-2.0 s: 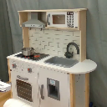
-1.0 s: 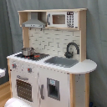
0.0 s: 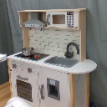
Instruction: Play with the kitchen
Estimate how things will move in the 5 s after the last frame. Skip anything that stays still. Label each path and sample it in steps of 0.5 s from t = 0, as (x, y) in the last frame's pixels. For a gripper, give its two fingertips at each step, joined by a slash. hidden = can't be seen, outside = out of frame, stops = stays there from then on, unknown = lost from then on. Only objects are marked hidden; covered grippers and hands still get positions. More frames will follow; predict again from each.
gripper: outside/(5, 54) (0, 46)/(8, 47) (5, 40)/(13, 40) (11, 35)/(19, 36) (16, 32)/(24, 33) (19, 28)/(27, 29) (24, 25)/(32, 26) (32, 25)/(40, 26) (35, 23)/(43, 24) (39, 23)/(46, 24) (43, 24)/(50, 25)

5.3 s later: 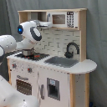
white toy microwave door: (62, 20) (62, 20) (62, 20) (62, 20) (61, 20) (61, 20) stops
gripper: (42, 23)/(50, 24) (42, 22)/(50, 23) (44, 23)/(52, 23) (47, 24)/(50, 24) (47, 24)/(47, 24) (46, 24)/(46, 24) (45, 24)/(45, 24) (44, 25)/(44, 25) (39, 23)/(48, 24) (35, 21)/(44, 21) (25, 17)/(34, 18)

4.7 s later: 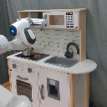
gripper: (32, 19)/(41, 20) (22, 17)/(31, 18) (15, 14)/(24, 15) (12, 12)/(22, 13) (11, 10)/(20, 12) (11, 8)/(20, 11) (11, 8)/(21, 11) (11, 8)/(20, 12) (11, 9)/(20, 14) (11, 10)/(20, 16) (12, 10)/(20, 17)

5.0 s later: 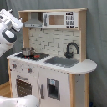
gripper: (12, 10)/(20, 17) (13, 11)/(21, 18) (15, 11)/(21, 19) (16, 11)/(22, 20) (18, 11)/(23, 20) (20, 12)/(24, 21) (22, 12)/(26, 21) (24, 12)/(28, 22) (27, 13)/(30, 23) (30, 17)/(31, 21) (31, 19)/(31, 19)

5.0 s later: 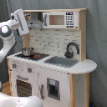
gripper: (31, 19)/(31, 19) (38, 22)/(38, 22) (41, 21)/(41, 21) (46, 20)/(46, 20) (47, 21)/(47, 21) (46, 23)/(46, 23) (47, 24)/(47, 24) (49, 25)/(49, 25) (46, 23)/(46, 24) (45, 18)/(46, 28) (36, 20)/(37, 31)

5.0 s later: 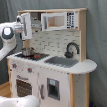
gripper: (36, 20)/(37, 31) (30, 20)/(31, 30) (26, 20)/(29, 30) (22, 21)/(25, 31) (20, 24)/(23, 33) (18, 28)/(22, 36) (16, 33)/(20, 40) (14, 38)/(18, 44) (11, 42)/(16, 47) (9, 46)/(15, 49) (8, 50)/(15, 52)

